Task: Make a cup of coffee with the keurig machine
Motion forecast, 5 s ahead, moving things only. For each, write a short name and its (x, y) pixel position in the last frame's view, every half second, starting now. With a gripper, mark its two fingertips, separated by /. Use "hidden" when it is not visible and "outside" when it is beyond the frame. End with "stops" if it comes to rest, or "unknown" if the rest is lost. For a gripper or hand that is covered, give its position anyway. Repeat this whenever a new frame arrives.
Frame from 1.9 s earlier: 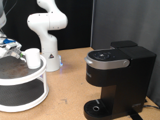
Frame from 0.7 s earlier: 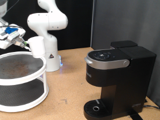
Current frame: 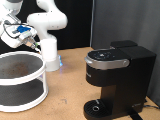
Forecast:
white mug: (48, 50) (53, 53) (60, 58) (64, 68) (68, 79) (71, 87) (76, 89) (83, 93) (93, 97) (97, 99) (98, 100)
robot gripper: (34, 47)/(36, 45) (39, 50)/(41, 47) (46, 54)/(48, 52) (50, 65)/(52, 62) (55, 75)/(57, 72) (58, 83)/(60, 80) (63, 86)/(65, 83) (70, 89)/(72, 86) (80, 93)/(81, 90) (85, 96)/(86, 93) (82, 99)/(85, 93)

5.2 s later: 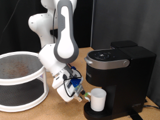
robot gripper: (81, 100)/(84, 93) (74, 97)/(78, 86) (75, 91)/(77, 79) (78, 78)/(78, 66) (78, 69)/(78, 59) (78, 52)/(78, 46) (84, 36)/(82, 31) (88, 23)/(85, 19) (93, 21)/(87, 18) (97, 18)/(89, 17) (102, 17)/(91, 17)

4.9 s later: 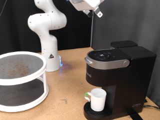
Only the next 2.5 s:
robot gripper: (100, 16)/(90, 16) (108, 22)/(95, 21) (115, 31)/(101, 27) (115, 40)/(102, 35) (111, 46)/(103, 43) (105, 52)/(101, 51)

